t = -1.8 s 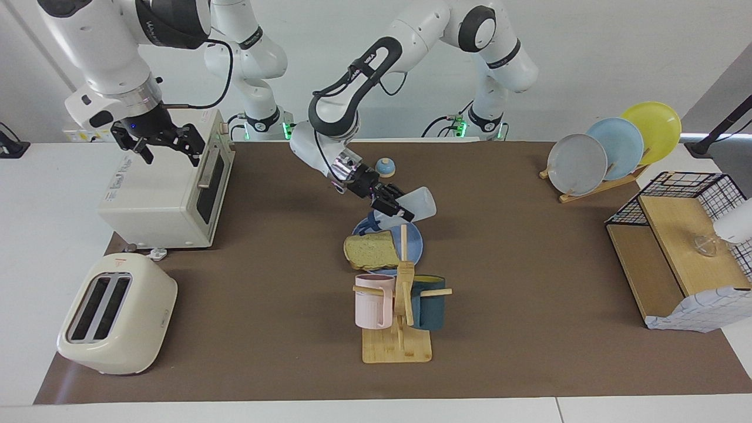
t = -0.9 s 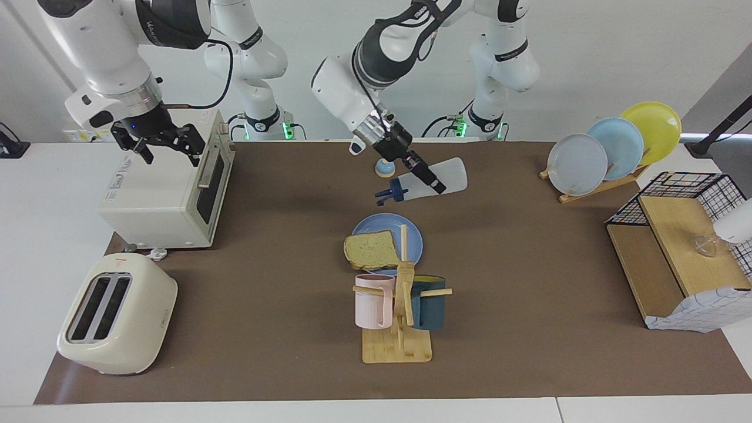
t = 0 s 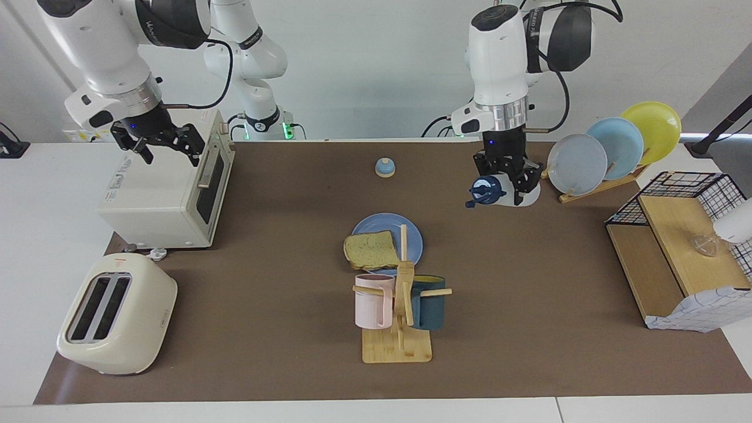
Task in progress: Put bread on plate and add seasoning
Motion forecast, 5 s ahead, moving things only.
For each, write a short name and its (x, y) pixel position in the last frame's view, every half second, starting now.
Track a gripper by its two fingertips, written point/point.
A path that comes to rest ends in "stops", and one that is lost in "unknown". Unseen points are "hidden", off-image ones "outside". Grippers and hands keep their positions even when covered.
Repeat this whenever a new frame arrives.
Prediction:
translucent seasoning bottle with blue cap: (504, 189) (522, 209) (522, 224) (514, 234) (510, 255) (506, 269) (500, 277) stops
robot's left gripper: (502, 196)/(519, 202) (518, 223)/(538, 228) (514, 234)/(534, 237) (501, 246)/(520, 249) (503, 267)/(520, 269) (498, 281)/(515, 283) (492, 291)/(509, 293) (492, 291)/(508, 294) (490, 291)/(509, 293) (483, 283)/(517, 288) (483, 272)/(517, 277)

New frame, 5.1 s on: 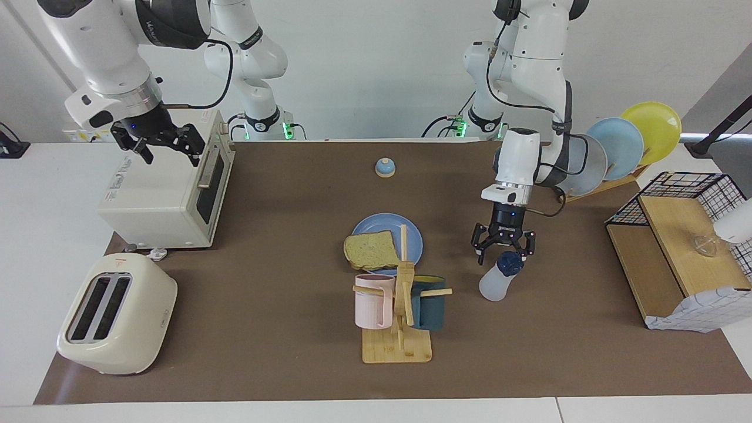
robot's left gripper: (483, 266)/(517, 270) (466, 239)/(499, 246) (434, 224)/(466, 234) (433, 213)/(469, 222) (449, 200)/(488, 204) (486, 177)/(528, 180) (552, 162)/(594, 166) (552, 155)/(593, 159) (562, 151)/(602, 153) (572, 131)/(613, 133) (565, 142)/(604, 144)

